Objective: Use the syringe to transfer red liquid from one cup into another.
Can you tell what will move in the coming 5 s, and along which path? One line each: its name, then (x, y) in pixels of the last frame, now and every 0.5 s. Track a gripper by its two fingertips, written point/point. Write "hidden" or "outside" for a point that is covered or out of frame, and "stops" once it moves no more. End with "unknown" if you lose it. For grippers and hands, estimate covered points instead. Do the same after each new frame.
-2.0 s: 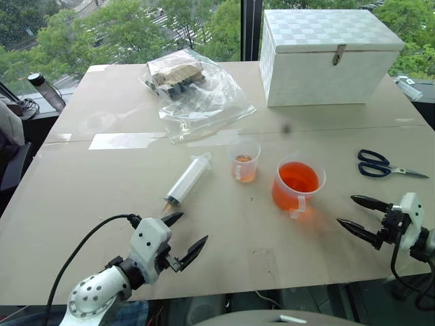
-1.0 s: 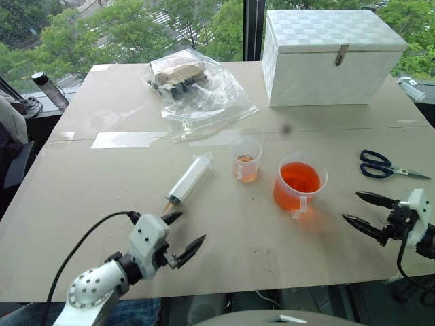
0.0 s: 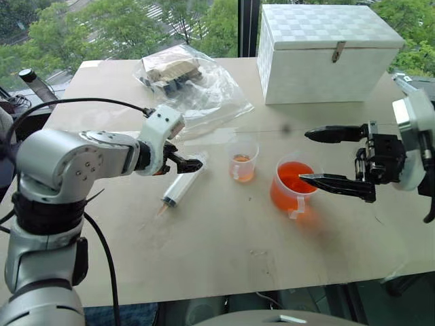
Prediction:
clear plastic syringe: (188, 181) (188, 181) (188, 181) (181, 166) (171, 140) (228, 67) (296, 106) (320, 128) (319, 137) stops
left gripper: (186, 156)/(203, 164) (185, 162)/(202, 172) (184, 168)/(201, 179) (179, 154)/(196, 164) (171, 128)/(189, 137) (223, 59)/(244, 70) (292, 98)/(311, 116) (318, 117)/(335, 137) (319, 125)/(334, 145) stops
right gripper: (304, 134)/(298, 176) (305, 142)/(297, 180) (306, 149)/(295, 185) (305, 150)/(293, 186) (305, 146)/(291, 181) (329, 109)/(312, 137) (378, 72)/(357, 91) (376, 72)/(354, 91) (363, 84)/(339, 105) (353, 91)/(335, 107) (343, 95)/(335, 102)

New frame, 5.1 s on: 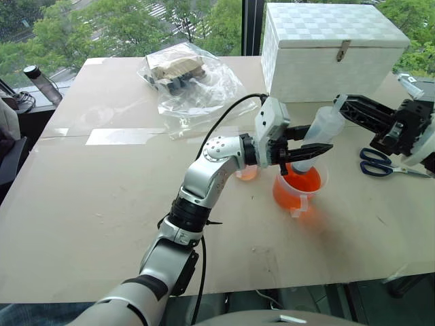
clear plastic syringe: (318, 137) (318, 134) (317, 131) (317, 128) (321, 127) (333, 111) (314, 73) (256, 80) (254, 94) (253, 99) (255, 101)
left gripper: (319, 126)/(333, 146) (317, 125)/(332, 144) (315, 124)/(330, 143) (314, 123)/(329, 142) (318, 123)/(334, 141) (329, 107)/(346, 127) (308, 69)/(328, 89) (251, 78)/(270, 93) (250, 92)/(267, 105) (249, 97)/(266, 110) (251, 99)/(268, 112)
right gripper: (341, 96)/(334, 101) (342, 91)/(335, 96) (344, 84)/(337, 89) (345, 79)/(338, 83) (358, 80)/(350, 87) (398, 96)/(389, 107) (388, 98)/(377, 107) (342, 48)/(324, 61) (309, 33)/(290, 46) (285, 37)/(266, 49) (266, 43)/(253, 54)

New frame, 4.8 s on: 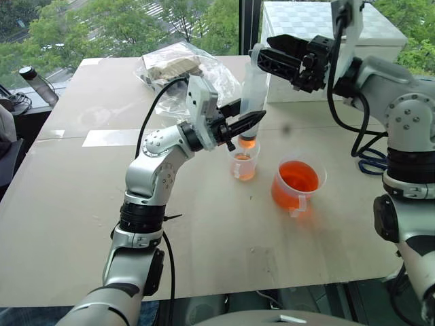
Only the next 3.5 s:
clear plastic syringe: (254, 100) (257, 104) (255, 114) (252, 109) (245, 88) (219, 124) (193, 161) (177, 183)
left gripper: (249, 98)/(266, 111) (254, 101)/(271, 114) (253, 105)/(269, 118) (250, 98)/(267, 111) (243, 77)/(262, 91) (210, 106)/(233, 121) (178, 136)/(204, 151) (171, 181)/(196, 200)
right gripper: (267, 39)/(250, 52) (265, 50)/(256, 57) (266, 66)/(258, 74) (280, 72)/(273, 82) (317, 73)/(307, 87) (331, 119)/(318, 136) (345, 166)/(330, 185) (354, 195)/(338, 214)

